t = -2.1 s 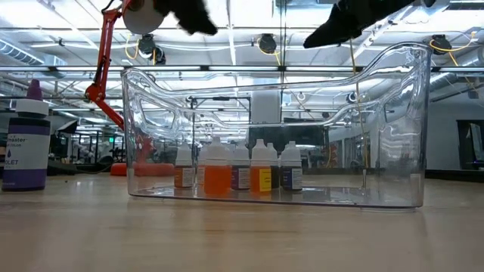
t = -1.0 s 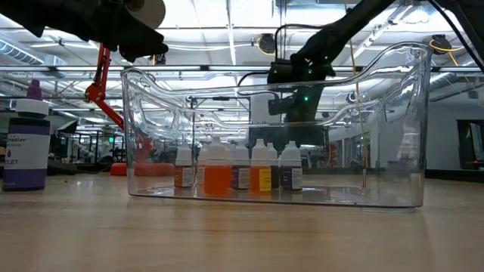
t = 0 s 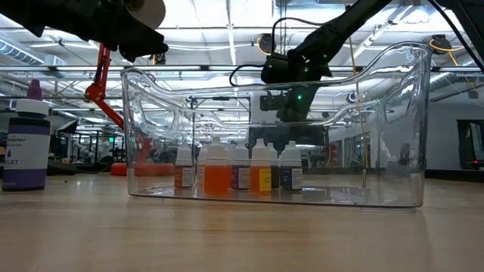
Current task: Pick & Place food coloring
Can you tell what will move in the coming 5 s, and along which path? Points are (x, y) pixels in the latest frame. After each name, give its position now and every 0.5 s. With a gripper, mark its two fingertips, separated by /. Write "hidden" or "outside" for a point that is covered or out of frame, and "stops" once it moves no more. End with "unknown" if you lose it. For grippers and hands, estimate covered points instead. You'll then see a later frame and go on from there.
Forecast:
robot's right gripper: (278, 153)/(279, 153) (279, 165)/(280, 164) (283, 166)/(284, 164) (284, 165)/(285, 163) (283, 159)/(283, 157) (280, 159)/(281, 158) (279, 159)/(280, 157) (278, 158)/(280, 157) (280, 162)/(281, 161) stops

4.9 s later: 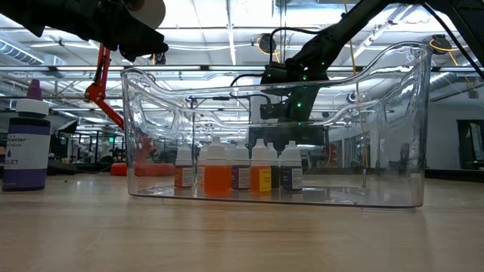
small blue food coloring bottle: hidden hidden hidden (303, 116) (306, 179) stops
robot's right gripper: (281, 161)/(281, 161) (280, 158)/(281, 158) (275, 86)/(275, 86) (305, 56)/(303, 58) (319, 121)/(319, 121) (284, 67)/(284, 67) (278, 115)/(279, 115) (281, 156)/(281, 154) (282, 162)/(282, 160) (282, 167)/(282, 165) (283, 169)/(283, 167)

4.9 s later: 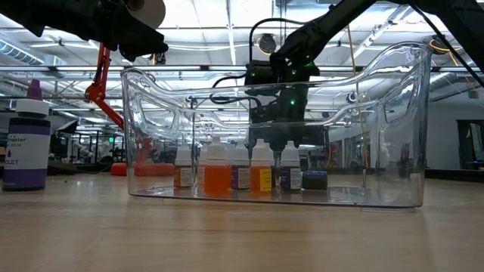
small red food coloring bottle: hidden hidden hidden (290, 127) (299, 112) (313, 111) (328, 153) (327, 168) stops
robot's right gripper: (283, 169)/(283, 167) (281, 168)/(281, 166) (280, 168)/(280, 166) (284, 148)/(283, 148) (291, 67)/(289, 69) (314, 107)/(311, 108) (325, 153)/(322, 153) (324, 168)/(321, 168) (327, 162)/(317, 163) (333, 54)/(327, 68) (356, 62)/(358, 65)

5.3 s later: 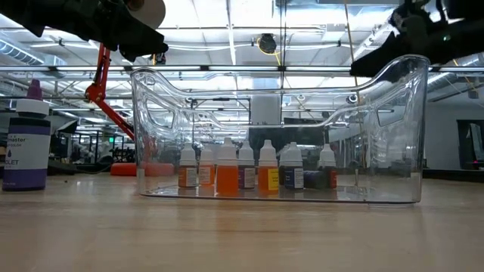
robot's left gripper: (172, 48)/(168, 40) (172, 48)/(168, 40) (172, 48)/(168, 40) (172, 48)/(168, 40) (177, 18)/(174, 6) (183, 51)/(179, 40) (128, 45)/(133, 32) (45, 68)/(57, 67) (32, 65)/(55, 65) (15, 102)/(40, 103) (12, 125)/(31, 127)
robot's right gripper: (350, 62)/(350, 67) (356, 63)/(356, 69) (365, 82)/(365, 87) (364, 92)/(365, 96) stops

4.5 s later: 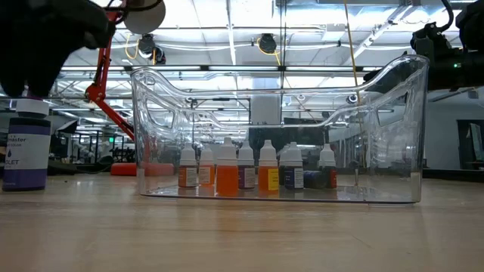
large violet food coloring bottle: (28, 141) (28, 141) (28, 141) (28, 141) (26, 141) (57, 130) (150, 37) (218, 58) (238, 94) (238, 126) (242, 145)
robot's left gripper: (15, 102)/(40, 103) (12, 125)/(31, 127) (28, 117)/(44, 116) (27, 116)/(38, 117) (28, 120)/(34, 122) (56, 111)/(62, 110) (149, 30)/(155, 22) (238, 34)/(241, 25) (235, 83)/(239, 78) (235, 110)/(238, 107) (238, 126)/(242, 123)

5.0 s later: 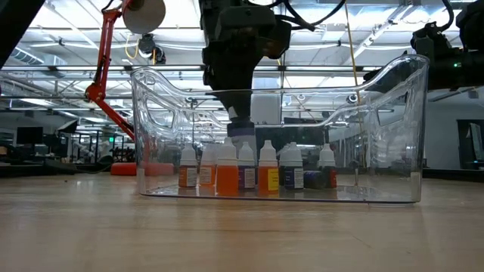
robot's left gripper: (238, 126)/(242, 123) (242, 127)/(253, 120) (205, 74)/(222, 56) (65, 9)/outside outside outside outside outside outside outside outside

